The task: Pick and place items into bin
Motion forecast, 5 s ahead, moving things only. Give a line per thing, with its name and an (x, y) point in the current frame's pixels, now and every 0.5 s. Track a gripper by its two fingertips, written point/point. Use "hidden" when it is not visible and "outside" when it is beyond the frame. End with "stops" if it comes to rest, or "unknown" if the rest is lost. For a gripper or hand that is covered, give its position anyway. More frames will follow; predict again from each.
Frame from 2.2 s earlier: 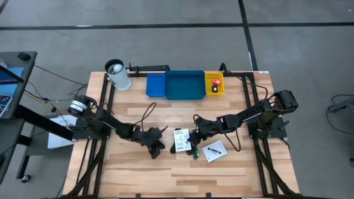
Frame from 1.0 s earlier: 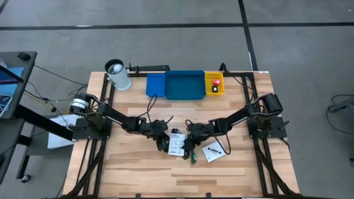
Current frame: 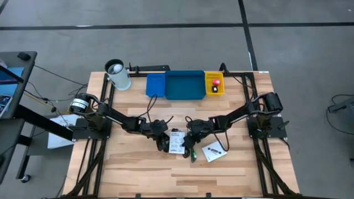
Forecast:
white packet: (178, 143) (177, 143) (176, 143) (178, 146) (177, 138) (176, 131) (177, 119) (178, 109) (179, 106) stops
robot's left gripper: (170, 138)/(170, 139) (170, 138)/(170, 139) (170, 138)/(170, 139) (170, 138)/(170, 139) (170, 139)/(170, 140) (163, 128)/(163, 130) (156, 113)/(156, 114) (163, 101)/(163, 102) (165, 96)/(166, 98) (170, 99)/(170, 103) (179, 104)/(179, 107)
robot's right gripper: (182, 145)/(186, 143) (182, 144)/(186, 142) (177, 141)/(181, 139) (180, 140)/(182, 139) (178, 140)/(179, 140) (179, 125)/(179, 125) (181, 108)/(181, 108) (183, 101)/(183, 100) (183, 101)/(183, 101) (183, 97)/(183, 97) (183, 98)/(183, 98)

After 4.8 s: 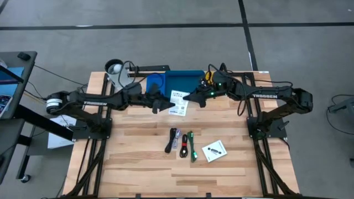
white packet: (179, 103) (178, 104) (176, 100) (171, 95) (161, 86) (152, 82) (153, 83) stops
robot's left gripper: (176, 101)/(176, 105) (181, 105)/(181, 108) (180, 102)/(180, 103) (174, 93)/(174, 94) (162, 87)/(162, 87) (152, 81)/(153, 81) (155, 83)/(156, 84) (154, 84)/(155, 84) (156, 83)/(158, 83) stops

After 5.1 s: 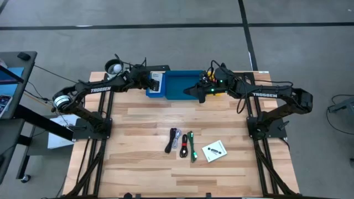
white packet: (215, 151) (215, 151) (215, 151) (215, 151) (215, 151) (215, 151) (215, 151) (215, 151) (215, 151) (214, 151) (207, 154)
robot's left gripper: (156, 82)/(158, 83) (155, 82)/(159, 83) (156, 82)/(160, 84) (153, 79)/(156, 81) (143, 83)/(144, 87) (145, 92)/(146, 96) (152, 105)/(152, 110) (165, 116)/(164, 121) (175, 123)/(175, 128) (176, 127)/(176, 131) (176, 127)/(176, 131)
robot's right gripper: (183, 91)/(184, 91) (183, 92)/(184, 91) (183, 92)/(183, 91) (186, 112)/(185, 111) (188, 111)/(187, 110) (208, 119)/(208, 118) (215, 138)/(216, 137) (226, 157)/(227, 156) (231, 155)/(232, 154) (229, 146)/(230, 146) (220, 151)/(221, 150)

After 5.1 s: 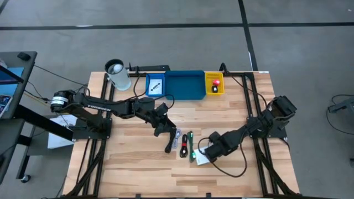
white packet: (205, 155) (197, 158) stops
robot's left gripper: (176, 127)/(176, 131) (176, 127)/(176, 131) (176, 127)/(176, 131) (167, 134)/(166, 140) (171, 125)/(169, 132) (167, 142)/(166, 146) (172, 151)/(172, 151) (170, 147)/(170, 147) (184, 163)/(184, 163) (182, 159)/(182, 159) (181, 155)/(181, 155)
robot's right gripper: (218, 151)/(219, 150) (207, 152)/(208, 151) (203, 153)/(204, 152) (212, 152)/(213, 152) (211, 151)/(212, 149) (215, 149)/(215, 148) (215, 150)/(215, 149) (213, 150)/(213, 149) stops

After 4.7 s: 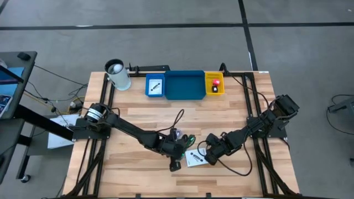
white packet: (196, 158) (196, 158) (193, 160) (193, 160) (192, 160) (192, 161) (191, 162) (190, 167) stops
robot's left gripper: (182, 156)/(182, 156) (181, 155)/(181, 155) (180, 161)/(180, 161) stops
robot's right gripper: (211, 151)/(212, 150) (210, 152)/(211, 151) (205, 155)/(205, 155) (206, 163)/(206, 163) (201, 160)/(201, 160) (202, 162)/(202, 162) (203, 164)/(203, 164) (206, 163)/(206, 163) (206, 162)/(206, 162) (200, 157)/(200, 157) (199, 163)/(199, 163)

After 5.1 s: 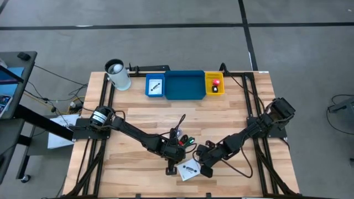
robot's left gripper: (179, 162)/(179, 162) (174, 154)/(174, 154) (175, 152)/(175, 152) (167, 165)/(166, 168) (165, 160)/(162, 166) (167, 152)/(165, 157) (170, 156)/(167, 161) stops

